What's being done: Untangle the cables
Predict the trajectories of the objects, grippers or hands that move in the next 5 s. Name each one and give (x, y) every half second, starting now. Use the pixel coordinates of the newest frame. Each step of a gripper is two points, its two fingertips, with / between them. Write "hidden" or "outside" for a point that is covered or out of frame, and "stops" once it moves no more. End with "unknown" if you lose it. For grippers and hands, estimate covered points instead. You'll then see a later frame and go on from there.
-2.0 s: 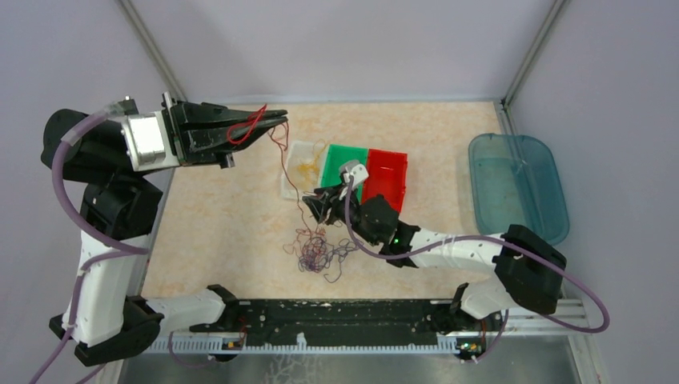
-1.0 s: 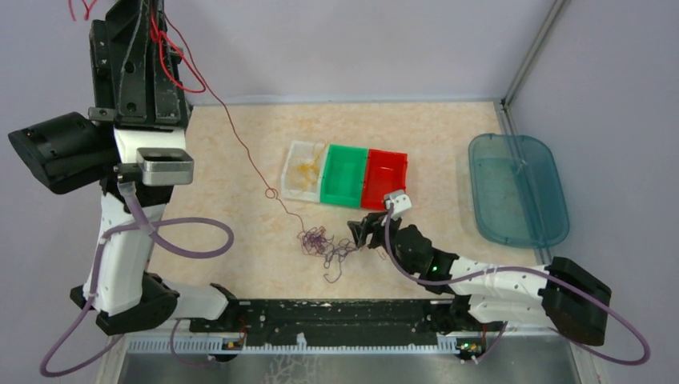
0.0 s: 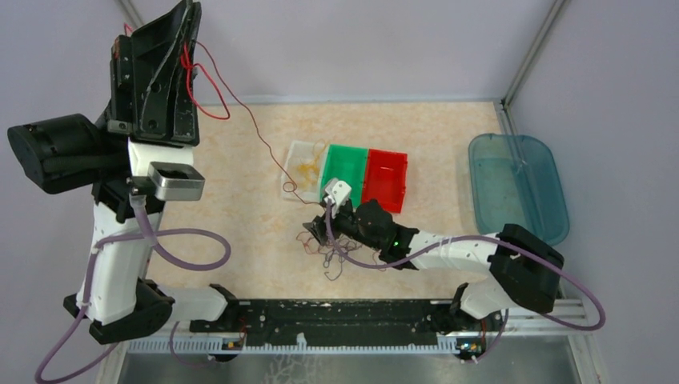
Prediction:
long red cable: (238, 123) (183, 119) (219, 103) (257, 86) (314, 63) (359, 72) (377, 76) (394, 88) (393, 107) (387, 119) (385, 132)
robot's left gripper: (195, 2)/(195, 2) outside outside outside outside (387, 6)/(387, 6) (400, 10)/(400, 10) (417, 35)/(417, 35) (405, 67)/(405, 67) (379, 60)/(379, 60) (386, 85)/(386, 85)
robot's right gripper: (303, 223)/(319, 203) (313, 218)/(330, 204) (322, 225)/(341, 212) (316, 200)/(337, 181) (356, 163)/(383, 157) (372, 150)/(399, 148) (376, 151)/(400, 149) (394, 145)/(418, 147) (398, 153)/(421, 156) (409, 159)/(432, 166) (423, 158)/(444, 168)

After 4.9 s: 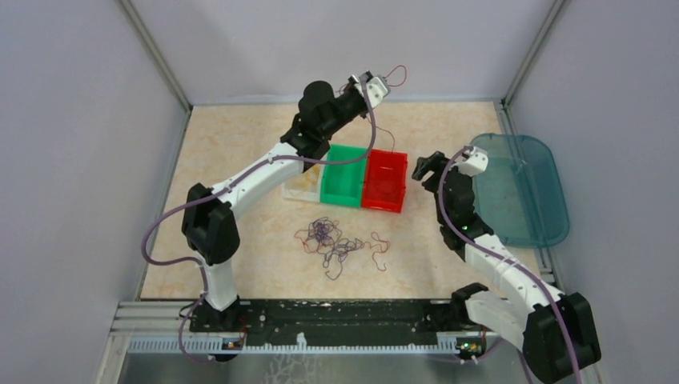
long red cable: (385, 129) (386, 150) (384, 158) (389, 164) (388, 165) (388, 176) (387, 181) stops
robot's left gripper: (385, 80)/(385, 80) (395, 118)/(395, 118) (389, 135)/(389, 135) (406, 153)/(406, 153) (393, 145)/(393, 145) (395, 161)/(396, 163) (385, 172)/(385, 177) (393, 150)/(390, 175) (327, 108)/(332, 137) (289, 118)/(297, 145) (285, 127)/(293, 153)
robot's right gripper: (421, 158)/(442, 167) (430, 163)/(449, 173) (422, 168)/(436, 176) (424, 169)/(438, 177) (425, 166)/(438, 174) (425, 166)/(438, 174) (422, 163)/(435, 171) (415, 165)/(431, 175) (406, 165)/(416, 172) (406, 157)/(410, 159) (383, 157)/(383, 157)

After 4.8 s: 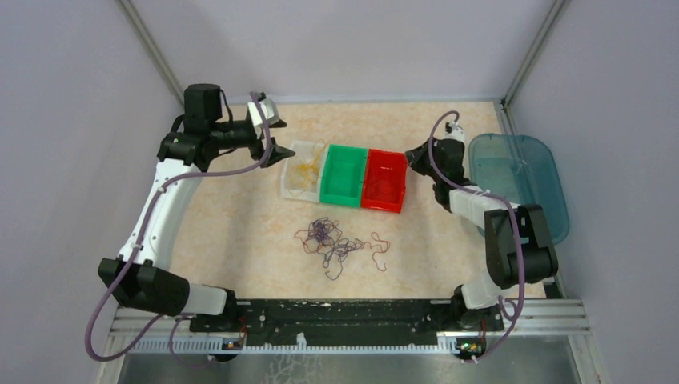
short red cable: (378, 249) (378, 249) (378, 249) (378, 249) (378, 249) (376, 247) (370, 236) (351, 197) (355, 156) (392, 156) (387, 171)
robot's left gripper: (286, 126)/(294, 152) (285, 129)/(293, 155) (285, 126)/(294, 152) (285, 125)/(294, 152) (284, 128)/(293, 158) (284, 131)/(293, 162) (283, 130)/(292, 161) (291, 154)/(296, 185) (302, 171)/(306, 205) (298, 157)/(305, 191) (297, 152)/(305, 187)
robot's right gripper: (405, 153)/(406, 154) (373, 171)/(373, 171) (372, 172)/(378, 173) (374, 148)/(388, 148) (354, 207)/(375, 197) (371, 250)/(387, 244) (380, 228)/(381, 228) (357, 185)/(357, 185) (355, 151)/(356, 151) (410, 149)/(410, 149) (403, 155)/(403, 155)

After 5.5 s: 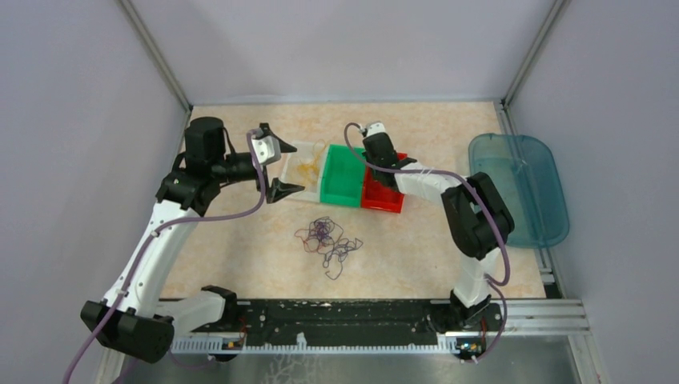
curly red cable: (313, 240) (313, 240) (313, 240) (314, 239) (311, 228) (308, 219) (307, 217) (307, 215) (307, 213) stops
purple cable tangle: (332, 243) (332, 243) (332, 243) (333, 243) (331, 241) (325, 239) (319, 239) (316, 241) stops
robot's left gripper: (297, 152)/(305, 186) (297, 180)/(300, 212) (293, 226)/(288, 249) (305, 230)/(300, 243) (299, 229)/(299, 229) (297, 205)/(297, 205) (302, 203)/(302, 203) (302, 200)/(302, 200) (303, 195)/(303, 195) stops
robot's right gripper: (381, 168)/(381, 168) (376, 149)/(391, 145) (369, 173)/(387, 168) (366, 178)/(382, 173) (356, 178)/(370, 172) (316, 206)/(327, 190) (306, 204)/(315, 187) (314, 203)/(321, 187) (308, 200)/(312, 196) (354, 169)/(356, 168) (386, 176)/(391, 176)

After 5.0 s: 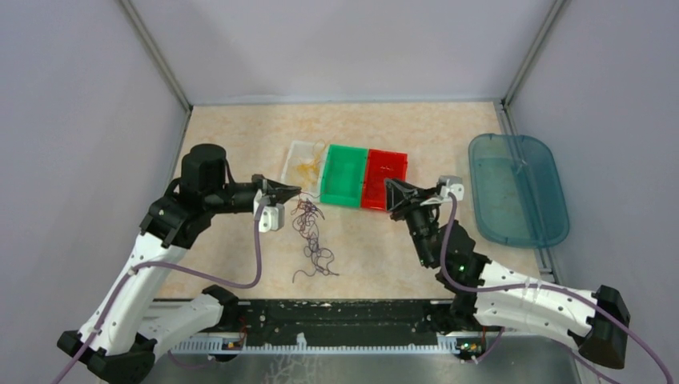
curly red cable: (307, 209) (308, 205) (314, 200) (325, 186) (331, 168) (328, 149) (352, 148) (372, 142) (383, 152) (383, 164) (386, 173)
purple cable tangle: (313, 237) (314, 231) (316, 231) (324, 235) (339, 244) stops
robot's left gripper: (301, 191)/(301, 191) (303, 184)/(303, 184) (306, 184)/(306, 184) (317, 173)/(317, 173) (317, 148)/(317, 148) (313, 138)/(313, 138) (337, 138)/(337, 138) (364, 130)/(364, 130) (378, 140)/(378, 140) (371, 153)/(371, 153) (384, 172)/(384, 172)
robot's right gripper: (387, 177)/(394, 177) (357, 185)/(374, 176) (324, 199)/(328, 178) (306, 207)/(303, 183) (302, 207)/(300, 194) (313, 212)/(321, 198) (349, 208)/(372, 190) (378, 203)/(403, 186) (406, 182)/(437, 183) (415, 180)/(445, 184) (418, 181)/(447, 187)

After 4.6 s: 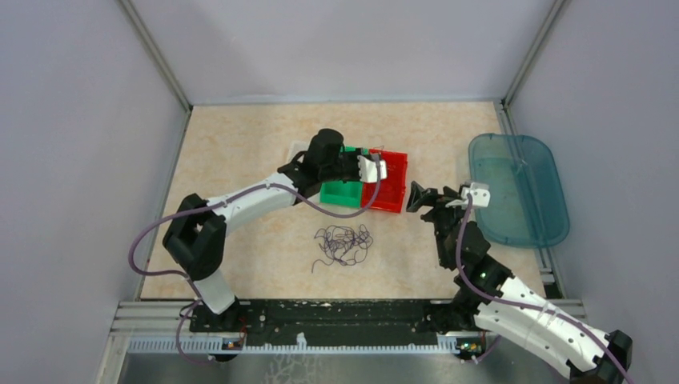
robot's left gripper: (371, 162)/(371, 162) (388, 175)/(388, 175) (386, 184)/(386, 184) (388, 149)/(386, 178) (355, 175)/(352, 207) (332, 233)/(325, 253) (318, 261)/(314, 271) (331, 258)/(325, 273) (326, 266)/(325, 268) (333, 242)/(333, 242) (324, 208)/(324, 208)
robot's right gripper: (414, 181)/(444, 185) (420, 181)/(450, 187) (424, 180)/(453, 188) (420, 178)/(450, 184) (398, 184)/(429, 185) (390, 189)/(419, 188) (387, 193)/(416, 191) (386, 192)/(415, 190) (388, 192)/(417, 191) (376, 195)/(404, 188) (349, 209)/(367, 185)

